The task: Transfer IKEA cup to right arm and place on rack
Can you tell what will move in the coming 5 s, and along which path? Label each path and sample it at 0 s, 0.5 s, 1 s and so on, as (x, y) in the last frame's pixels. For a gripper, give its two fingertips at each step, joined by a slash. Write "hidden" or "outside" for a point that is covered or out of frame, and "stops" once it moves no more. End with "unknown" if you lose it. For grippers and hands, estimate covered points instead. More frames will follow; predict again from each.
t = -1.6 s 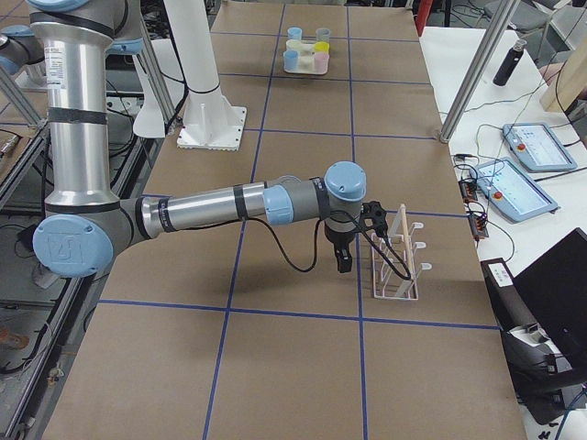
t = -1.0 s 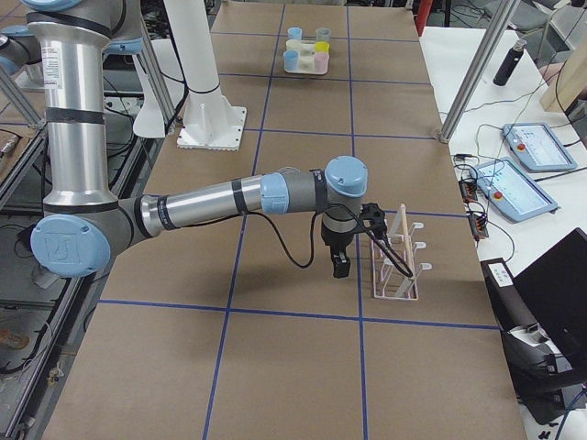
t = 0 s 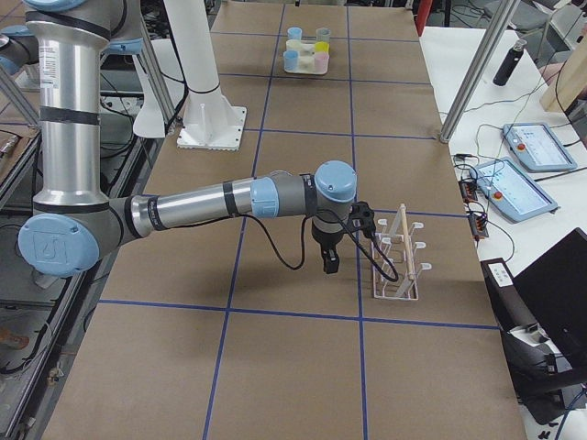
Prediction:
light blue cup: (294, 36) (294, 36) (294, 36) (294, 36) (295, 33) (298, 24) (312, 18) (335, 14) (347, 22) (349, 39) (347, 45)
robot's left gripper: (301, 0)/(298, 6) (298, 13)/(295, 19) (300, 21)/(297, 28) (298, 26)/(295, 32) (296, 32)/(295, 33) (296, 22)/(296, 22) (309, 10)/(309, 10) (333, 7)/(334, 7) (344, 22)/(344, 22) (342, 48)/(342, 48) (336, 54)/(337, 53)
robot's right gripper: (320, 239)/(327, 269) (319, 237)/(326, 266) (318, 237)/(326, 265) (318, 237)/(325, 265) (318, 236)/(326, 265) (324, 230)/(332, 258) (337, 205)/(345, 231) (350, 156)/(352, 182) (350, 114)/(348, 141) (344, 78)/(339, 104) (338, 47)/(330, 73)

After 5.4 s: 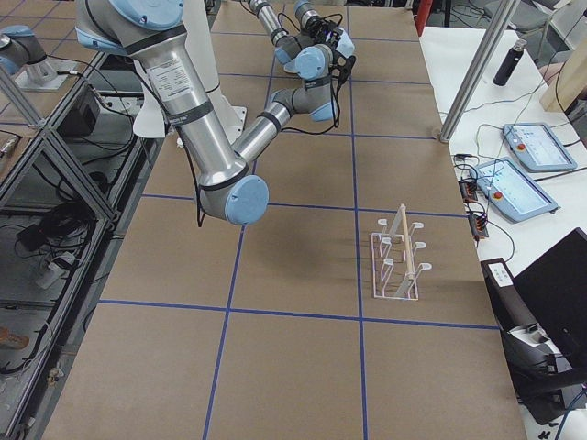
light blue cup: (343, 43) (337, 42) (330, 42) (324, 41) (323, 42) (349, 70) (376, 98) (384, 149) (387, 189) (385, 201) (383, 212)
robot's left gripper: (332, 49)/(333, 49) (328, 49)/(328, 48) (322, 52)/(323, 52) (321, 52)/(321, 51) (320, 53)/(323, 48) (322, 54)/(334, 33) (333, 58)/(341, 35) (340, 73)/(345, 57) (342, 78)/(346, 67) stops
robot's right gripper: (338, 38)/(327, 63) (339, 39)/(327, 62) (340, 39)/(327, 62) (339, 40)/(326, 62) (336, 43)/(326, 59) (344, 49)/(334, 65) (379, 88)/(371, 106) (390, 144)/(387, 164) (389, 185)/(389, 205) (385, 200)/(386, 219) (384, 203)/(384, 222)

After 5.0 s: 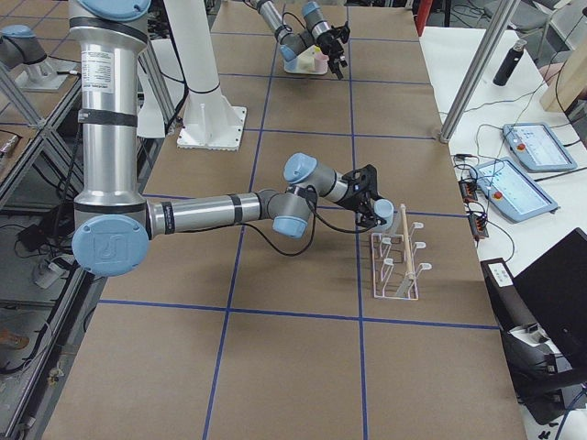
light blue cup: (382, 213) (382, 218) (381, 223) (380, 227) stops
robot's left gripper: (342, 78)/(345, 67) (342, 78)/(345, 67) (351, 68)/(355, 57) (363, 36)/(367, 28) (349, 23)/(351, 20) (345, 14)/(344, 16) (348, 5)/(345, 12) (333, 9)/(331, 17) (324, 20)/(322, 27) (322, 26)/(321, 32) (323, 32)/(322, 35)
robot's right gripper: (384, 203)/(384, 222) (382, 210)/(383, 229) (382, 213)/(382, 233) (383, 203)/(384, 228) (378, 188)/(380, 214) (368, 177)/(370, 202) (365, 174)/(367, 198) (362, 168)/(365, 192) (359, 163)/(362, 188) stops

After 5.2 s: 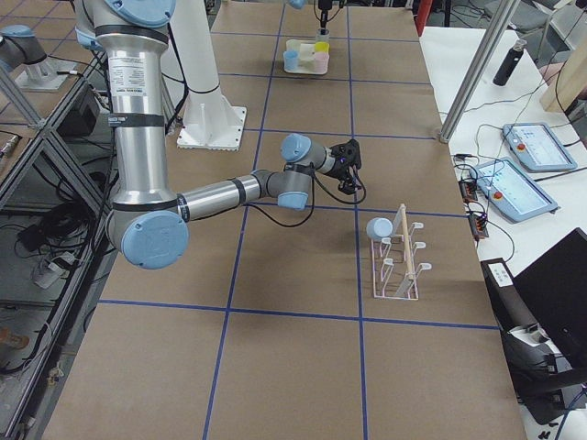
grey cup: (323, 37) (329, 26) (335, 16) (340, 24) (344, 39) (343, 42) (337, 42) (330, 42) (326, 42) stops
robot's left gripper: (323, 33)/(323, 35) (325, 20)/(325, 20) (333, 11)/(333, 11) (342, 19)/(342, 19) (343, 45)/(343, 44) (340, 49)/(340, 48) (335, 50)/(335, 49) (328, 54)/(328, 53) (324, 57)/(324, 56) (323, 56)/(324, 56) (322, 59)/(325, 51)
robot's right gripper: (357, 163)/(359, 187) (356, 160)/(359, 184) (351, 149)/(354, 173) (340, 114)/(341, 139) (340, 80)/(337, 107) (338, 56)/(331, 82) (339, 42)/(328, 66) (343, 41)/(331, 65) (342, 41)/(330, 64) stops

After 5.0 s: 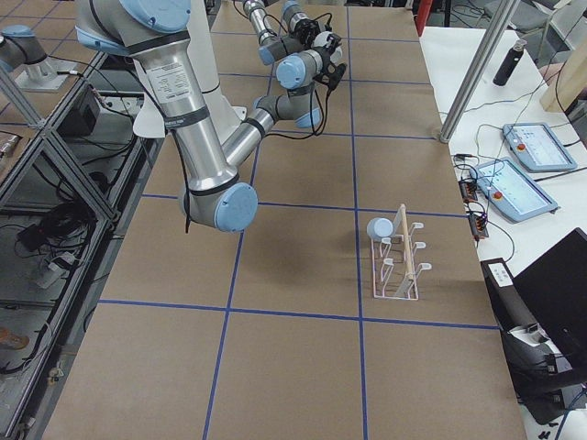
grey cup: (324, 42) (345, 76) (364, 112) (377, 153) (390, 194) (396, 223) (391, 234) (388, 240) (385, 245) (382, 249) (382, 249)
robot's left gripper: (321, 60)/(325, 51) (321, 66)/(329, 45) (335, 67)/(340, 47) (353, 58)/(358, 45) (357, 55)/(361, 45) (356, 56)/(361, 46) (356, 55)/(361, 46) (356, 55)/(360, 45) (356, 55)/(360, 45) (355, 54)/(359, 45) (354, 39)/(355, 34)
robot's right gripper: (340, 43)/(331, 60) (351, 58)/(344, 77) (366, 115)/(364, 136) (375, 168)/(377, 188) (392, 201)/(395, 220) (400, 220)/(402, 238) (397, 225)/(400, 243) (396, 230)/(398, 247) (394, 233)/(397, 252) (391, 224)/(395, 249) (386, 199)/(388, 225)

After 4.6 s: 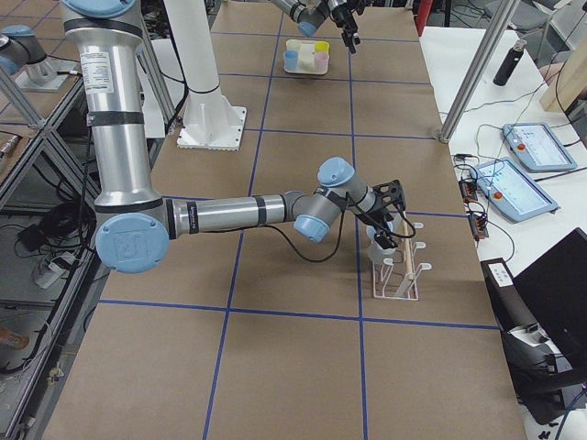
yellow cup: (322, 49) (322, 49) (322, 49) (322, 49) (322, 49) (320, 49) (318, 49) (331, 25) (337, 32) (340, 43) (342, 46)
robot's left gripper: (355, 53)/(358, 44) (354, 36)/(355, 32) (350, 32)/(346, 34) (336, 32)/(333, 38) (326, 37)/(323, 43) (322, 43)/(319, 49) (319, 45)/(319, 46) (331, 21)/(331, 21) (343, 23)/(343, 23) (339, 49)/(340, 48) (336, 50)/(336, 50)
robot's right gripper: (391, 221)/(395, 246) (383, 195)/(384, 220) (364, 183)/(365, 208) (359, 176)/(359, 201) (357, 175)/(357, 200) (356, 175)/(357, 200) (356, 176)/(356, 200) (355, 171)/(356, 195) (347, 143)/(345, 168) (338, 94)/(333, 120) (332, 63)/(323, 88)

